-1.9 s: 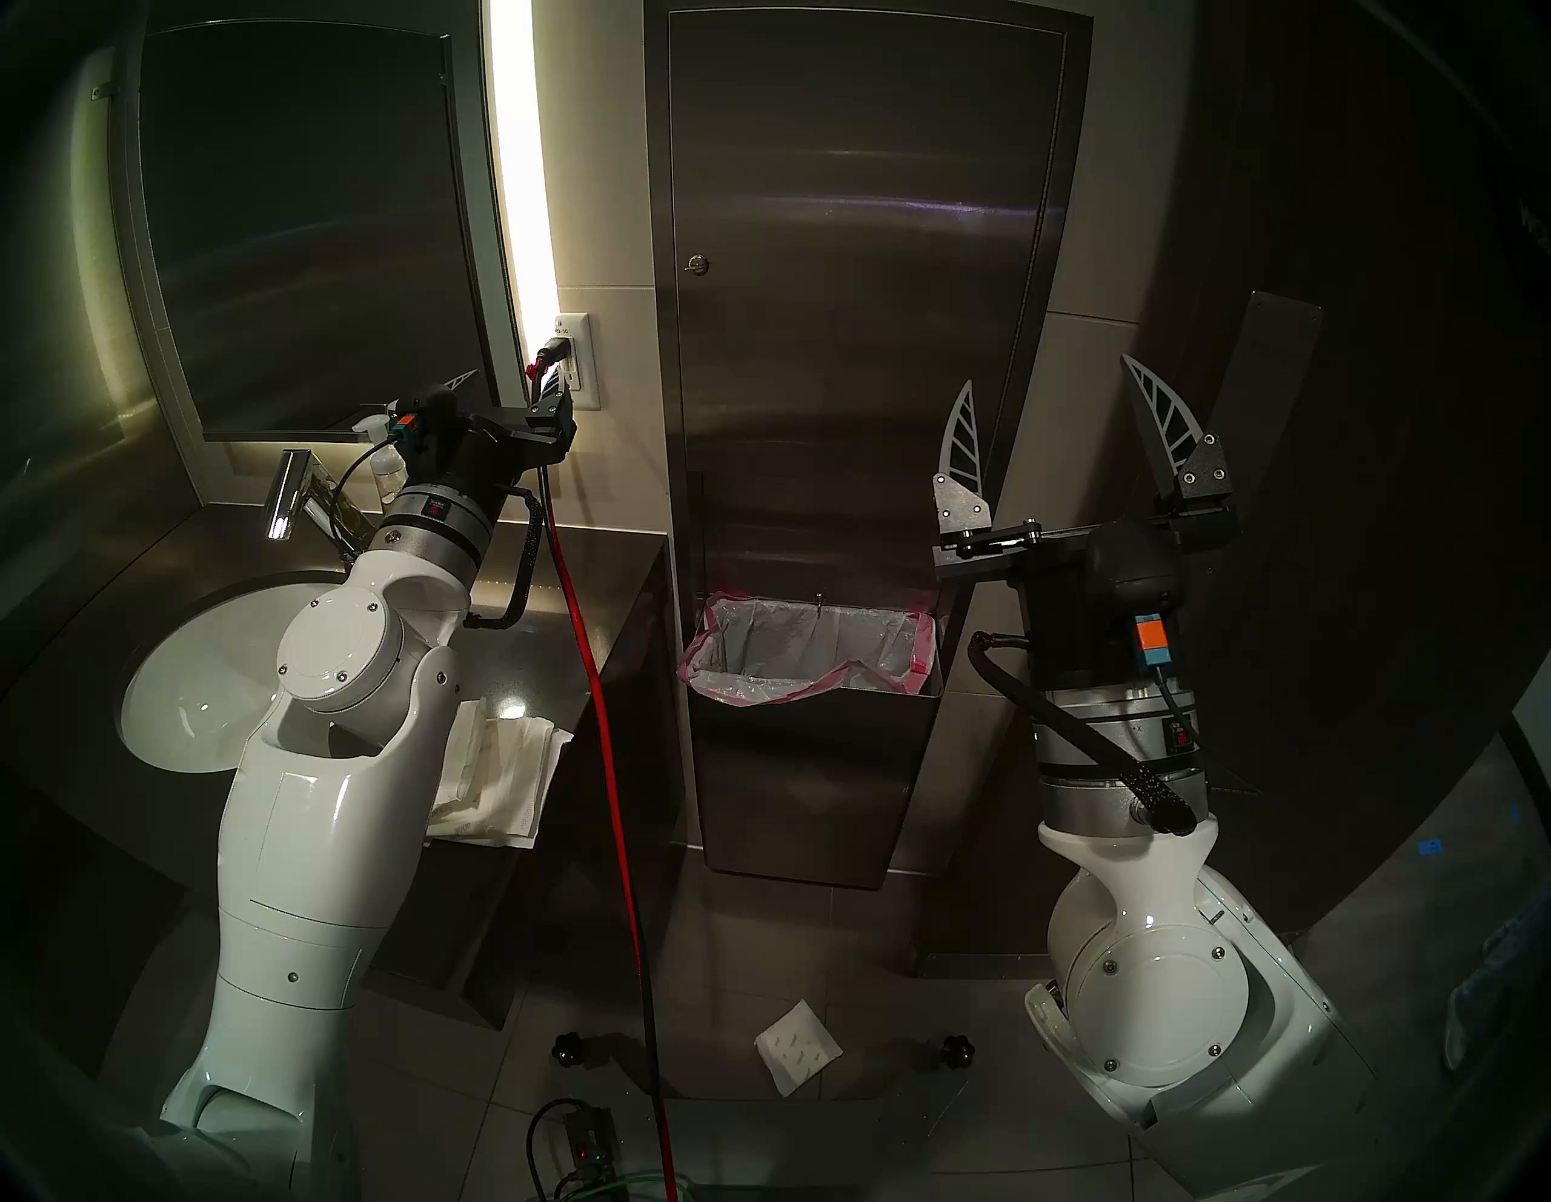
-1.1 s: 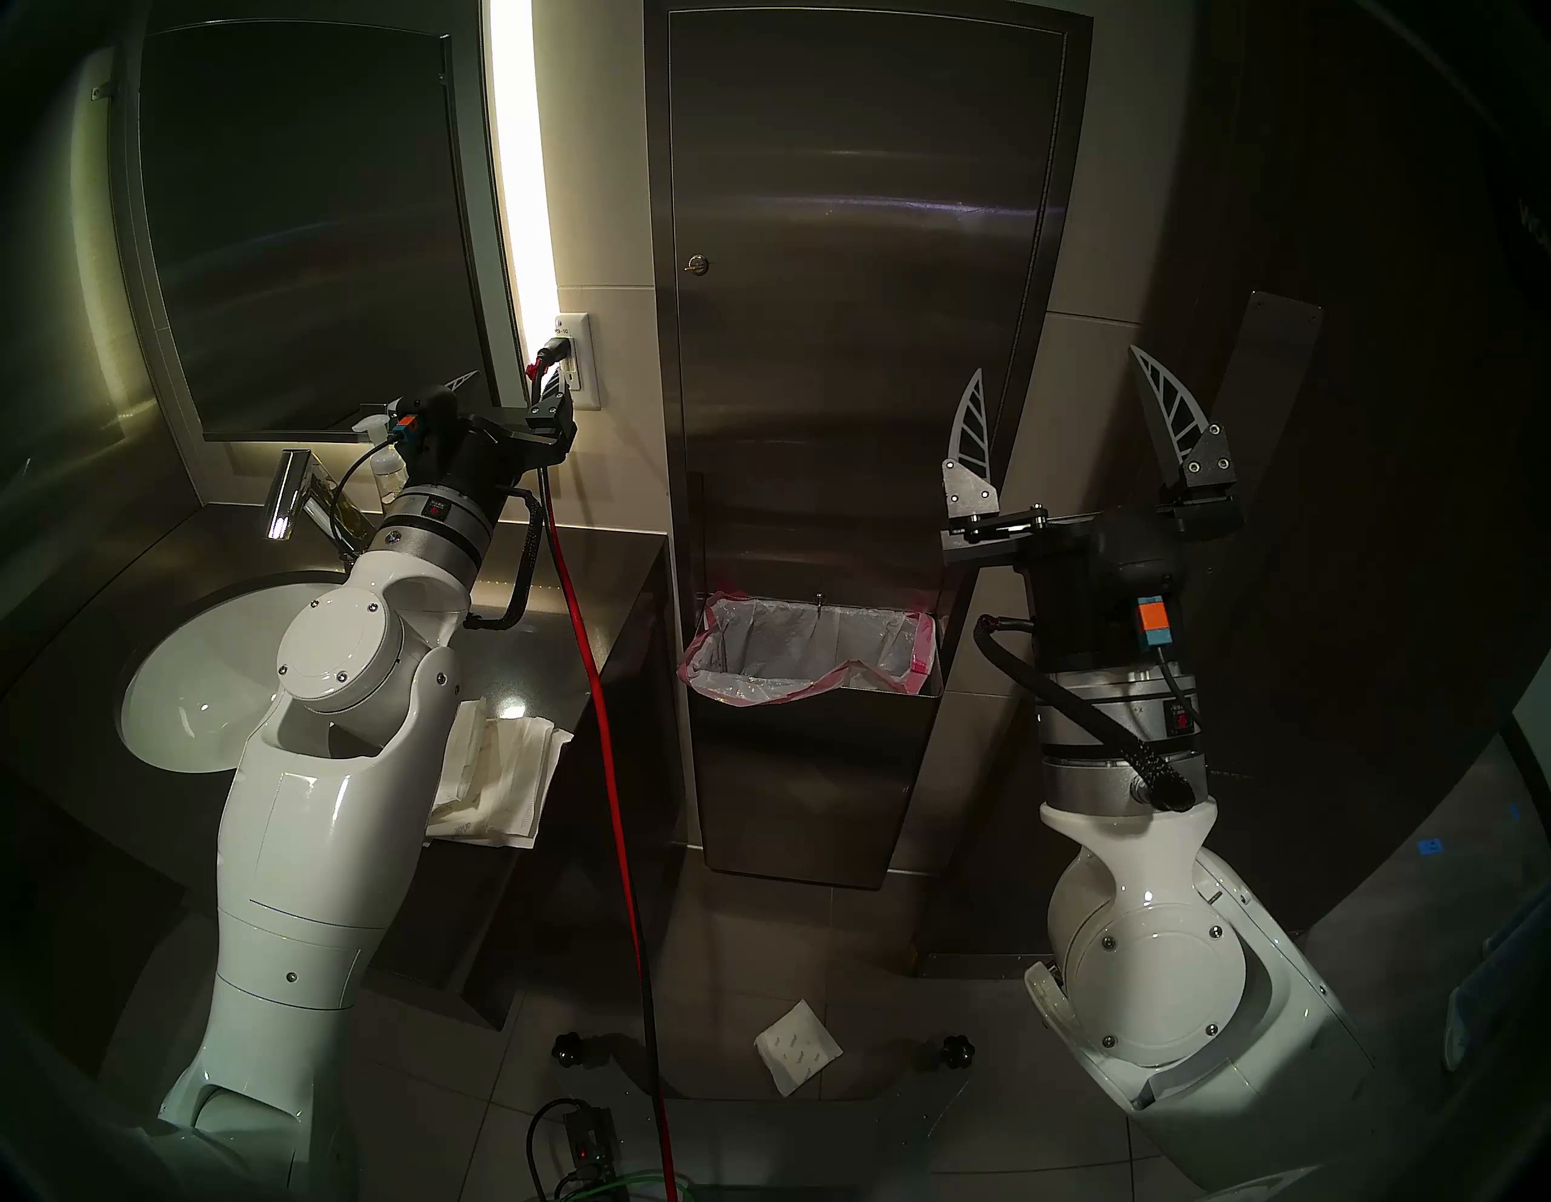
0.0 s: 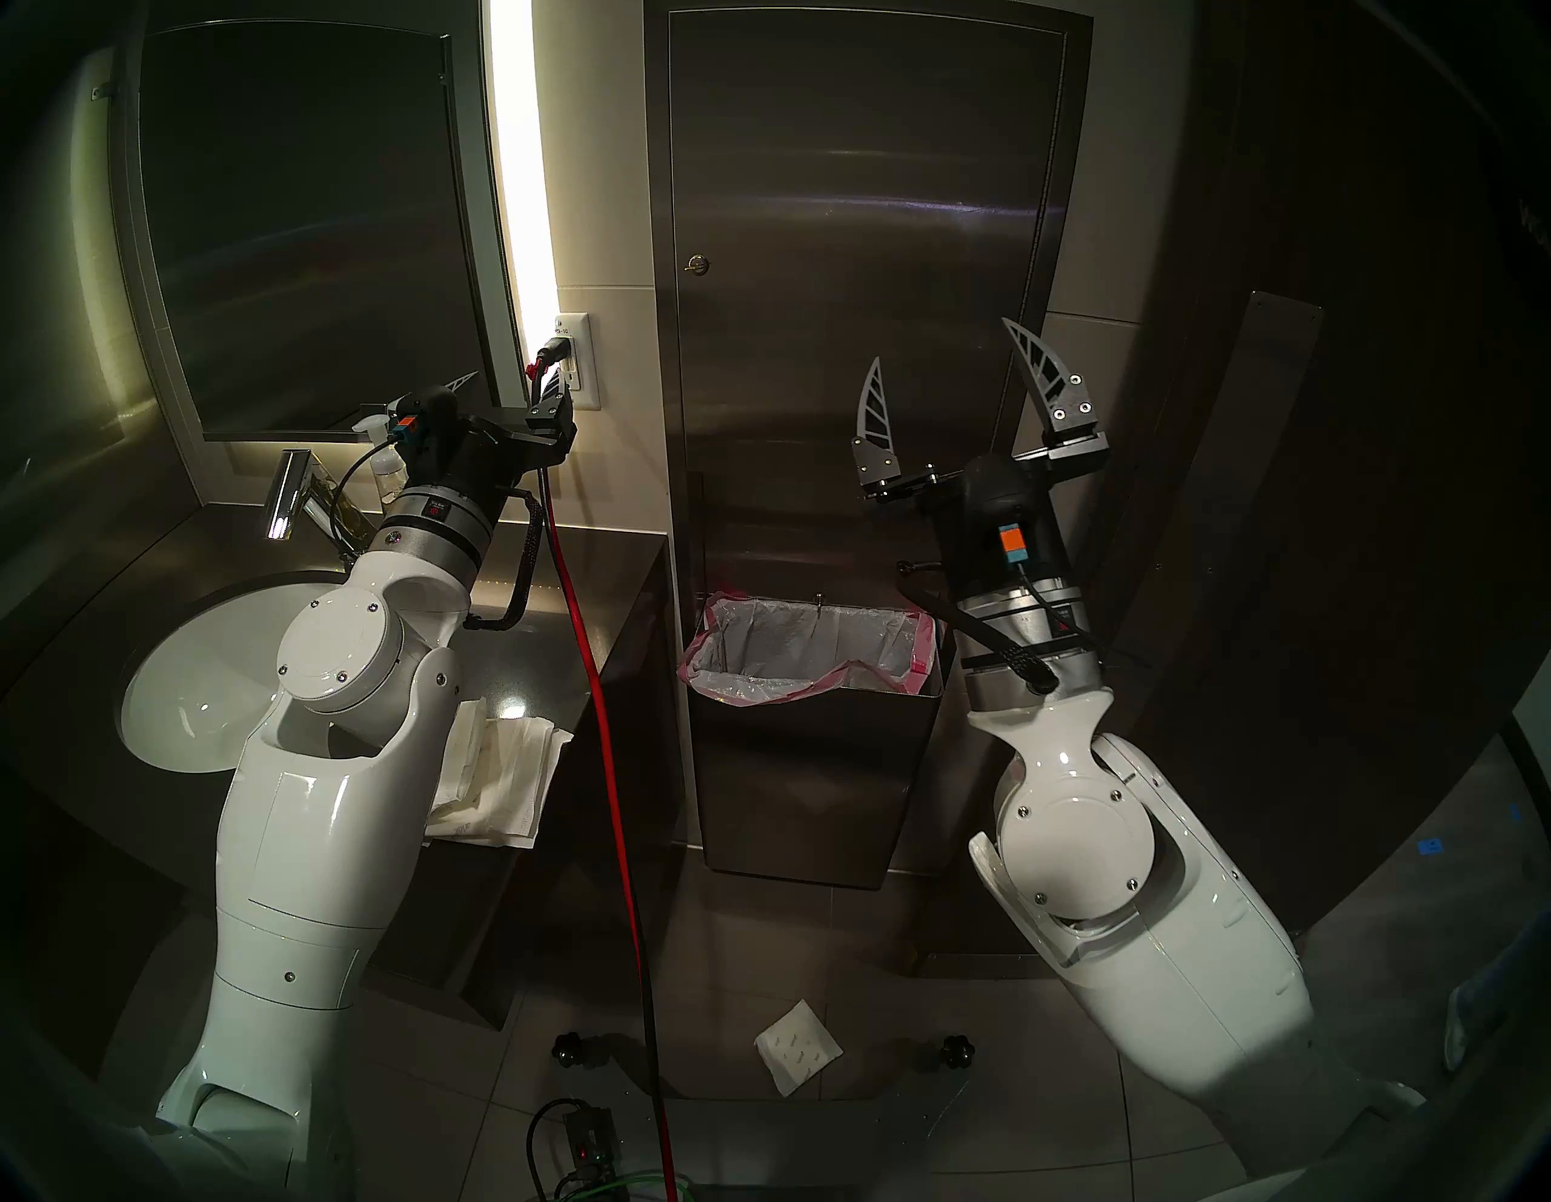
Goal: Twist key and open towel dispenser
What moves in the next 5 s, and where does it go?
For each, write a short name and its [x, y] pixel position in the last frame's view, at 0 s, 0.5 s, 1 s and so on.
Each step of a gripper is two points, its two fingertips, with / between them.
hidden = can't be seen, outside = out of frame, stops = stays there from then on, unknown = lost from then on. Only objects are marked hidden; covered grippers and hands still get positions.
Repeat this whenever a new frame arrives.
robot's right gripper: [1023, 380]/[900, 415] [981, 330]/[865, 373] [918, 287]/[812, 346] [859, 266]/[770, 342] [824, 252]/[752, 332] [791, 238]/[736, 317] [787, 225]/[738, 301] [786, 256]/[734, 324] [783, 258]/[734, 323] [778, 263]/[732, 327] [761, 223]/[715, 292]

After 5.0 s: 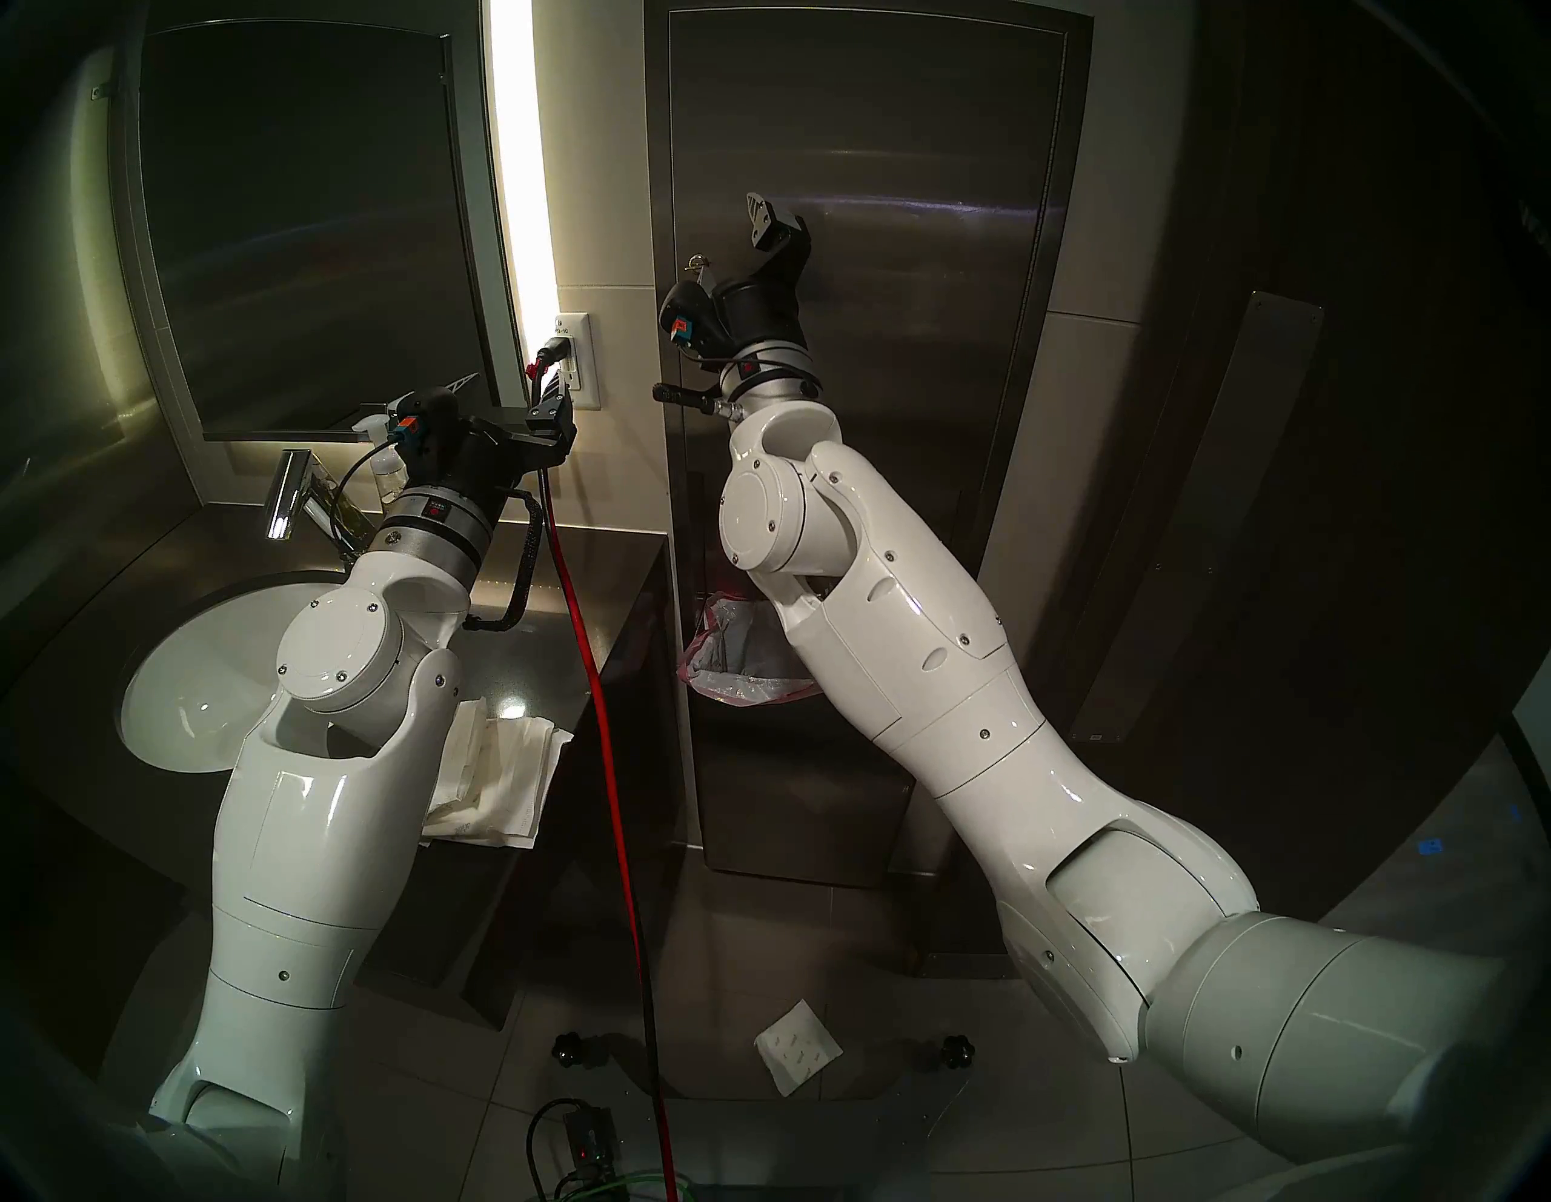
robot's right gripper: [761, 223]/[715, 292] [758, 244]/[713, 313] [748, 268]/[707, 335] [736, 260]/[697, 328] [733, 268]/[696, 334] [727, 260]/[690, 326] [729, 251]/[692, 316] [732, 243]/[695, 308] [715, 271]/[705, 290] [726, 247]/[695, 303] [709, 271]/[701, 286]

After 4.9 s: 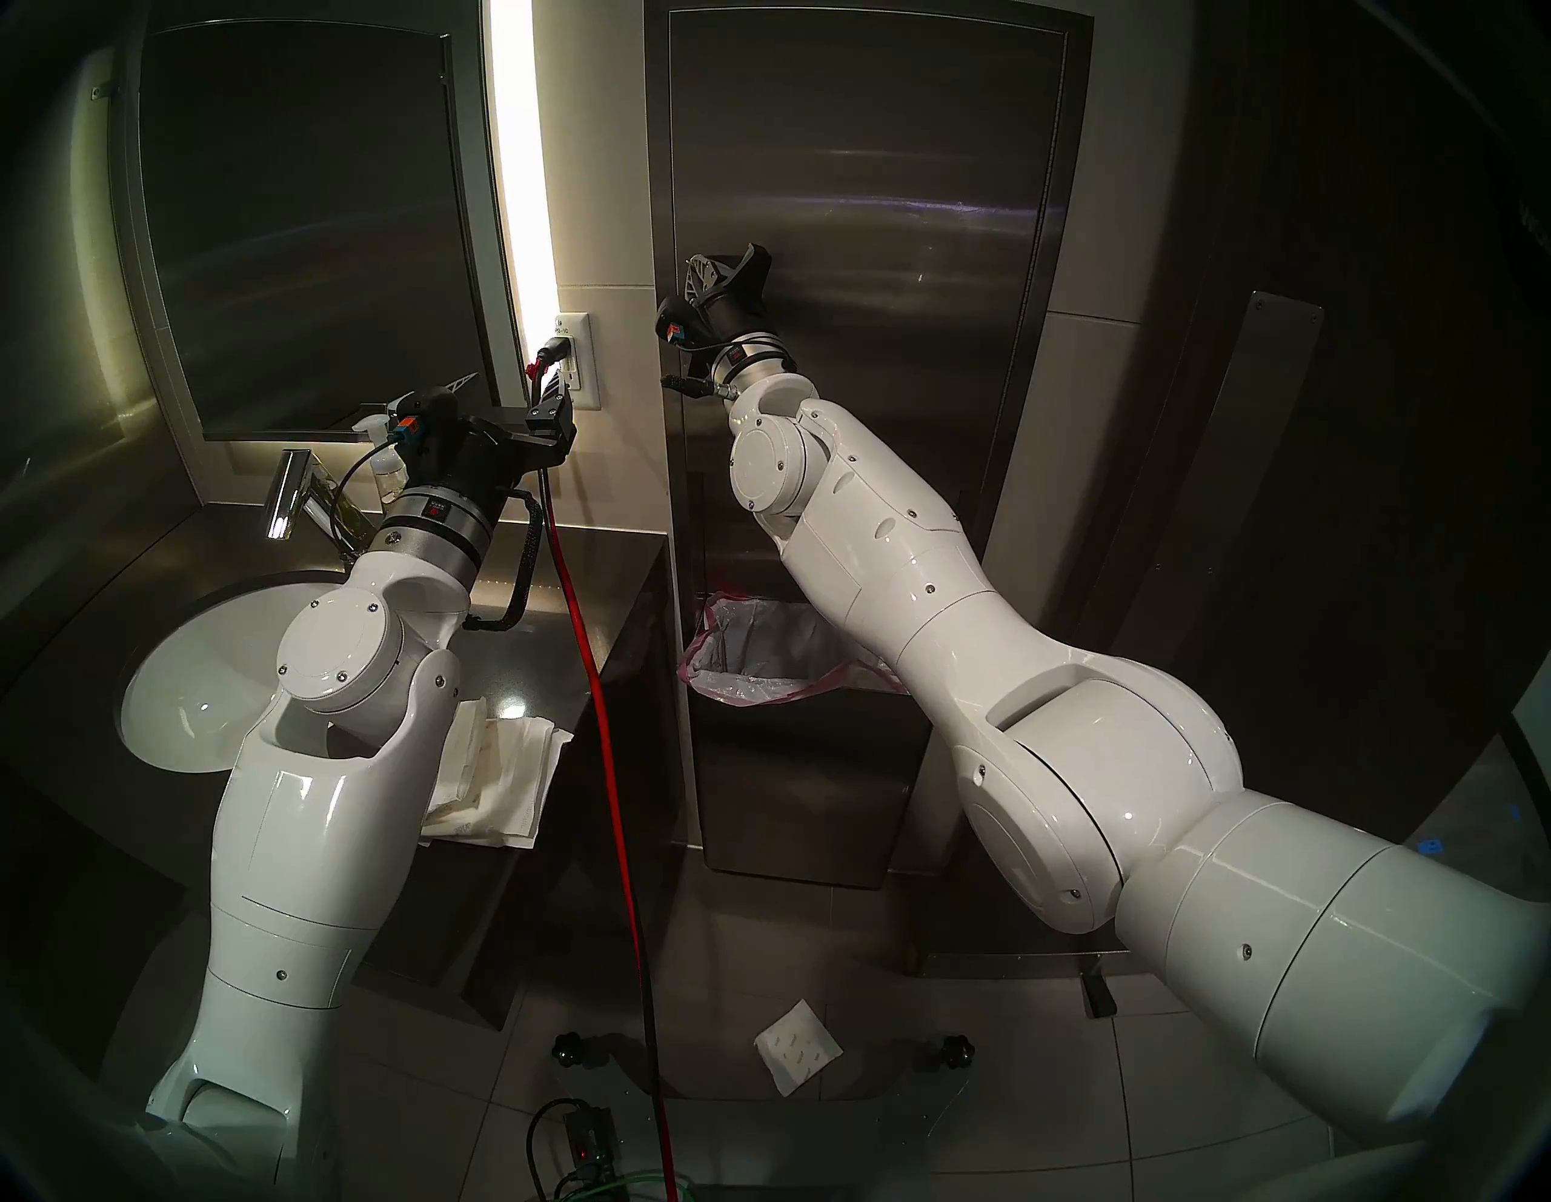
robot's right gripper: [711, 270]/[702, 286] [698, 272]/[697, 274] [702, 270]/[701, 271] [707, 266]/[705, 267] [777, 238]/[775, 238] [802, 223]/[722, 238] [759, 247]/[678, 272] [776, 259]/[685, 271] [773, 273]/[684, 284] [774, 270]/[690, 284] [759, 257]/[678, 273]

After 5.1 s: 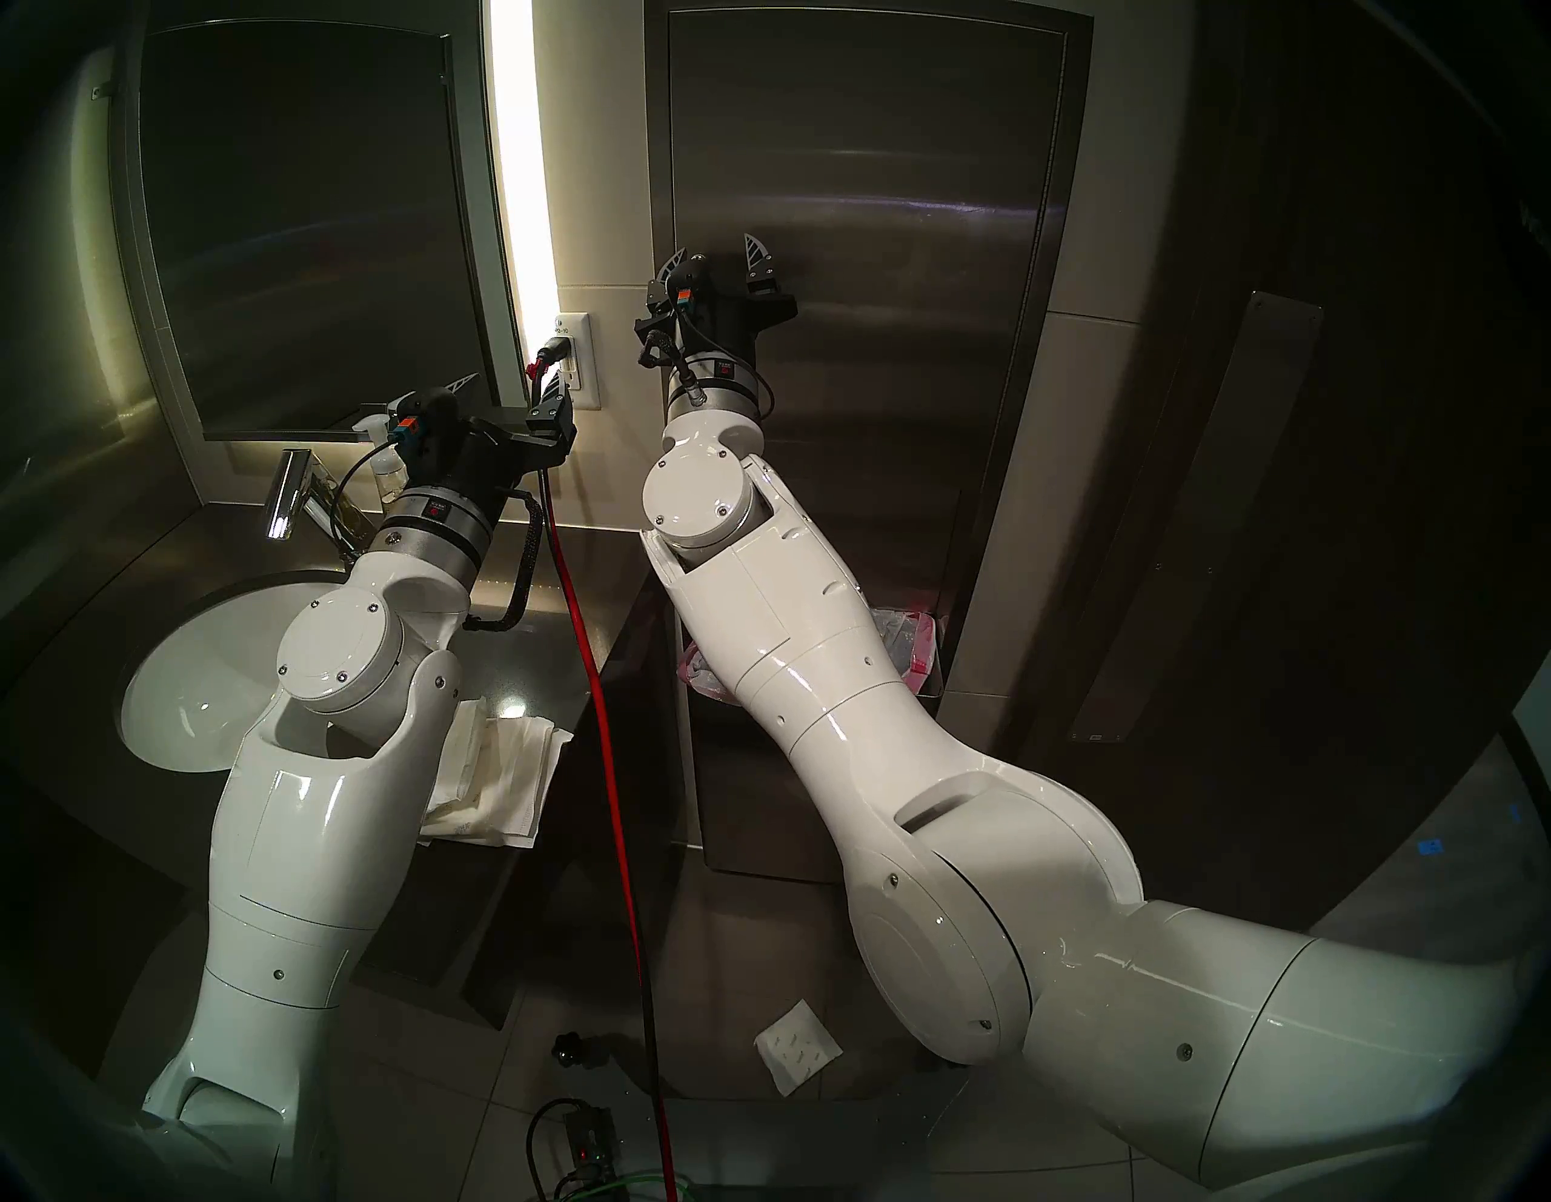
robot's right gripper: [757, 259]/[676, 275] [740, 264]/[680, 276] [745, 264]/[682, 277] [734, 274]/[685, 284] [715, 277]/[697, 281] [716, 277]/[695, 282] [709, 278]/[707, 279] [708, 287]/[706, 287] [705, 296]/[703, 296] [788, 255]/[786, 254] [847, 340]/[845, 340]

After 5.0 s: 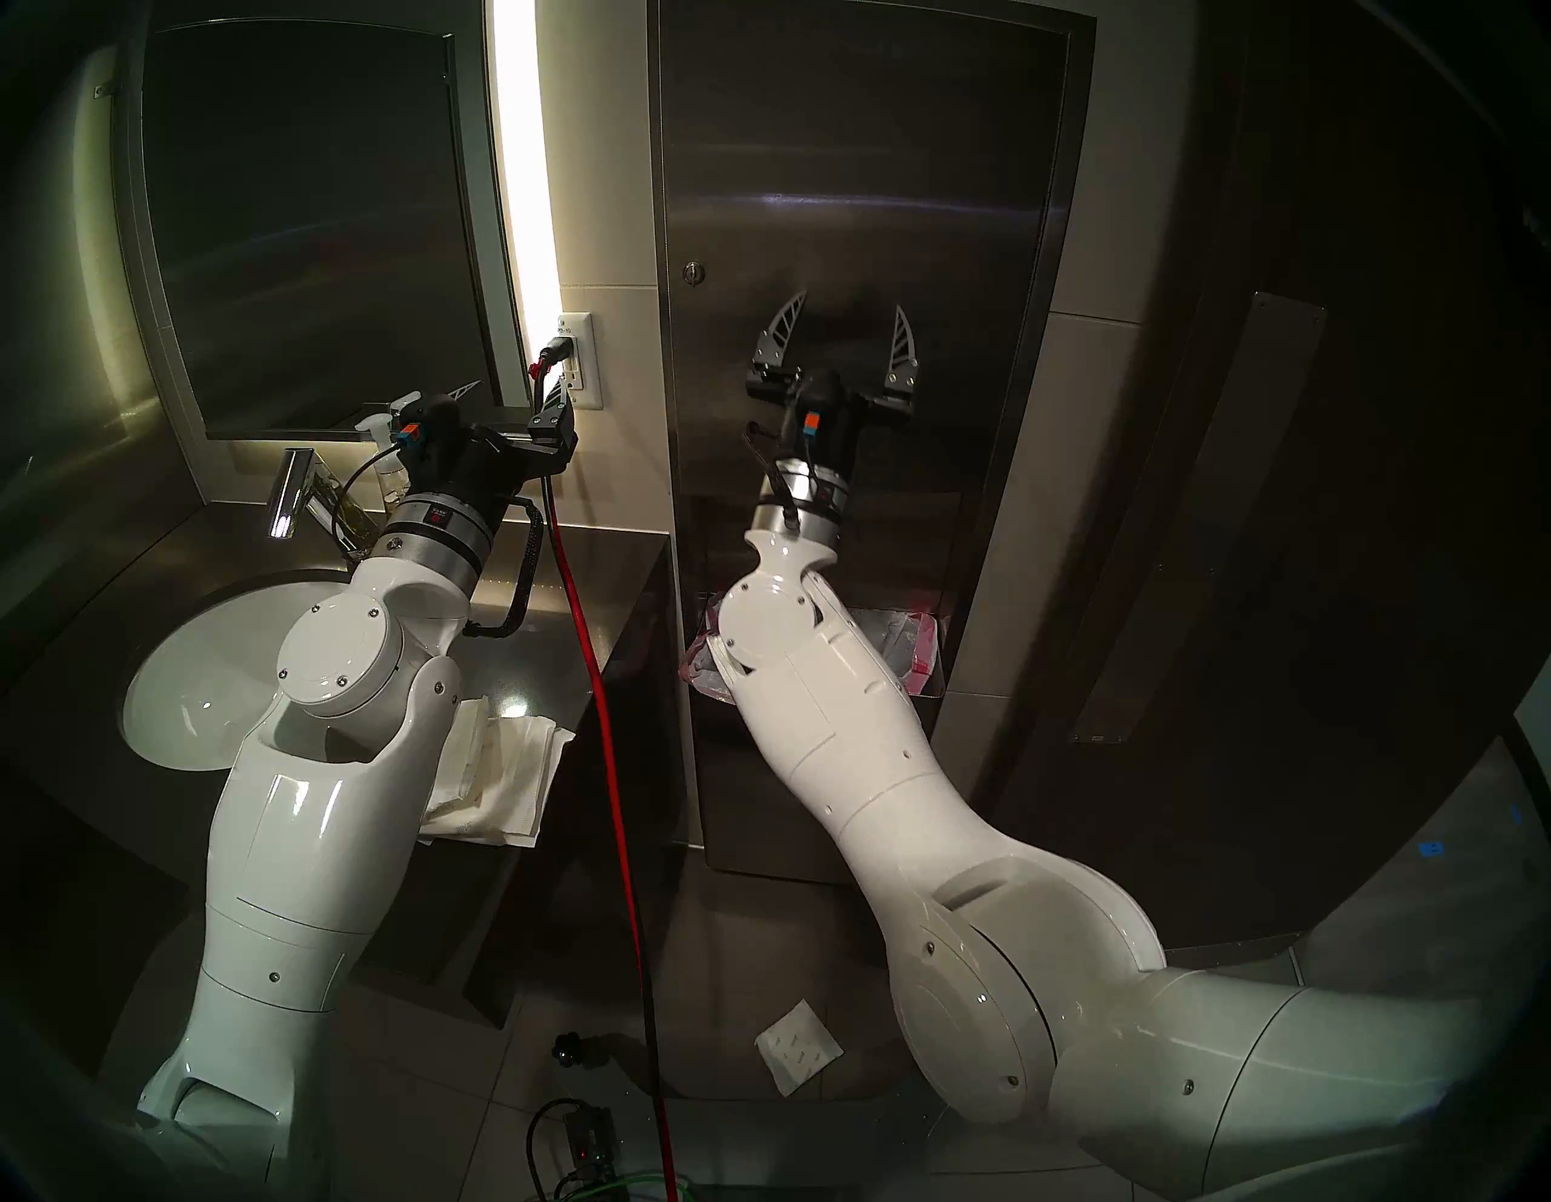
robot's right gripper: [847, 340]/[845, 340] [941, 452]/[860, 436] [985, 520]/[905, 508] [1006, 541]/[920, 527] [1022, 560]/[926, 548] [1040, 575]/[932, 568] [1073, 595]/[948, 596] [1128, 610]/[983, 622] [1191, 597]/[1047, 616] [1142, 602]/[1019, 637] [1109, 629]/[1003, 672]

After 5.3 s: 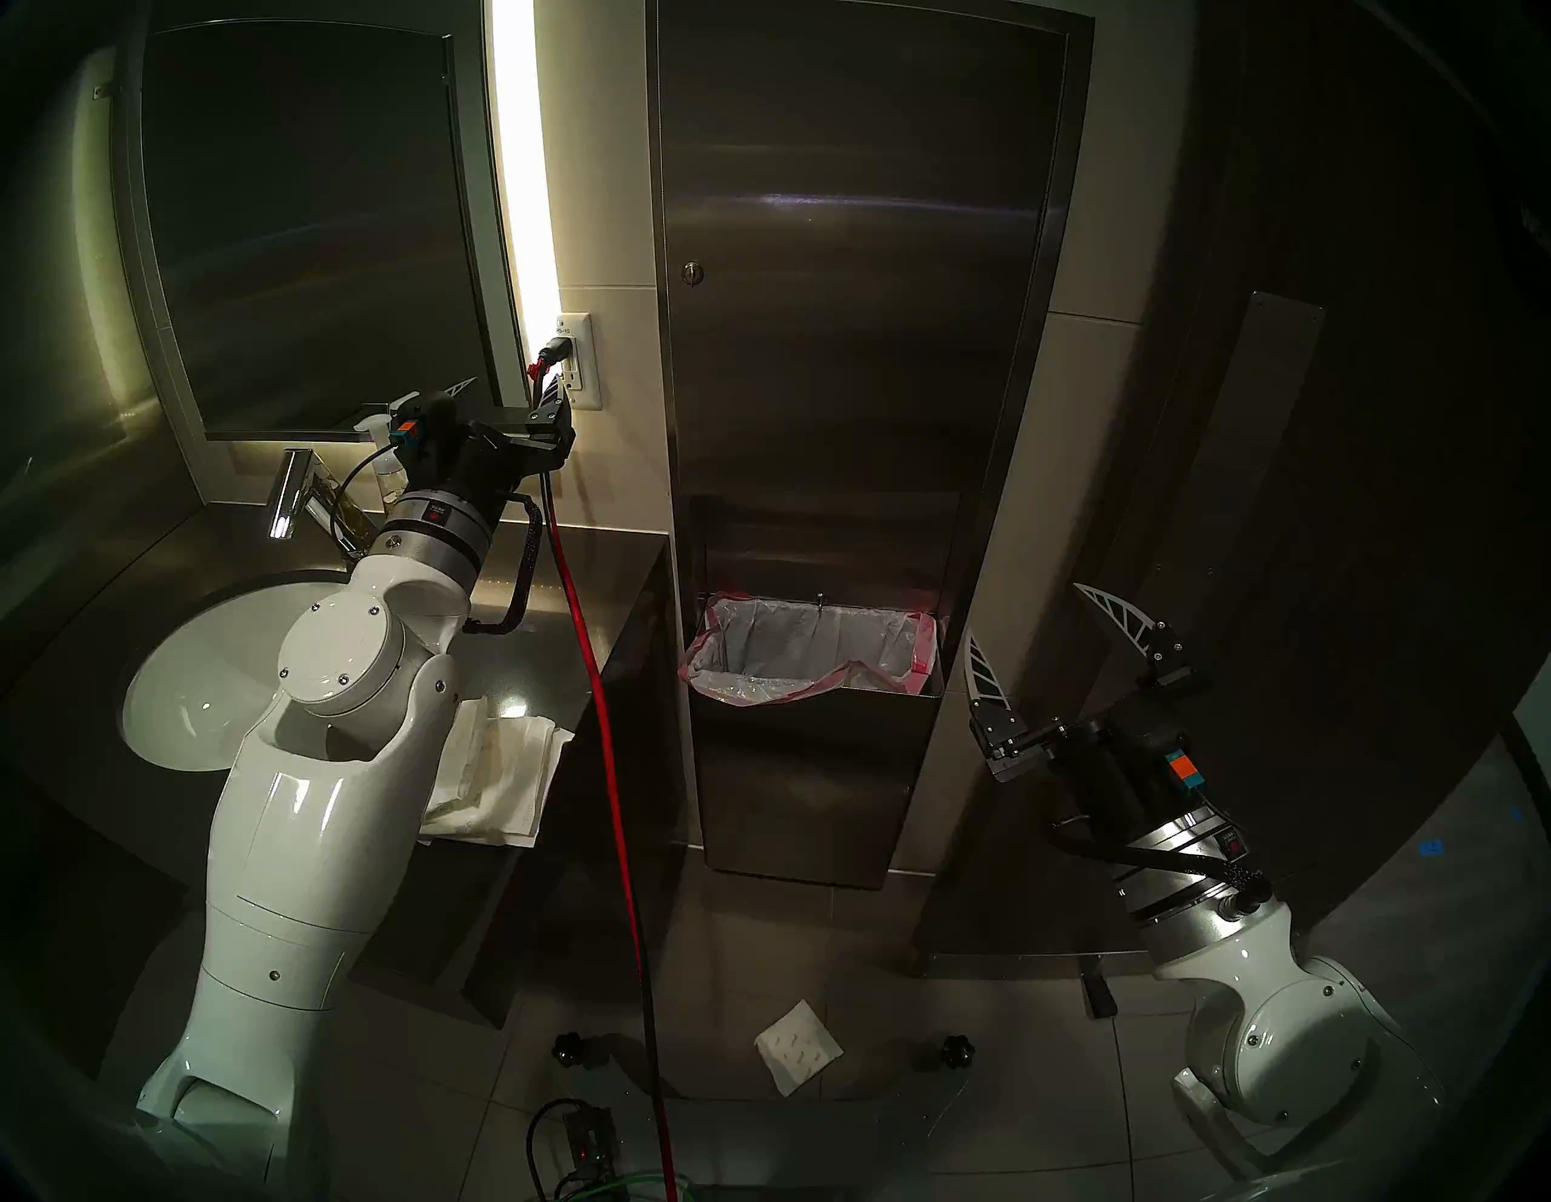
robot's left gripper: [461, 404]/[542, 402] [462, 404]/[544, 401] [438, 391]/[519, 393] [483, 382]/[495, 384] [527, 386]/[530, 387] [538, 368]/[540, 369] [564, 354]/[566, 355] [599, 355]/[602, 356] [629, 353]/[631, 354] [656, 359]/[658, 360] [685, 356]/[686, 358]

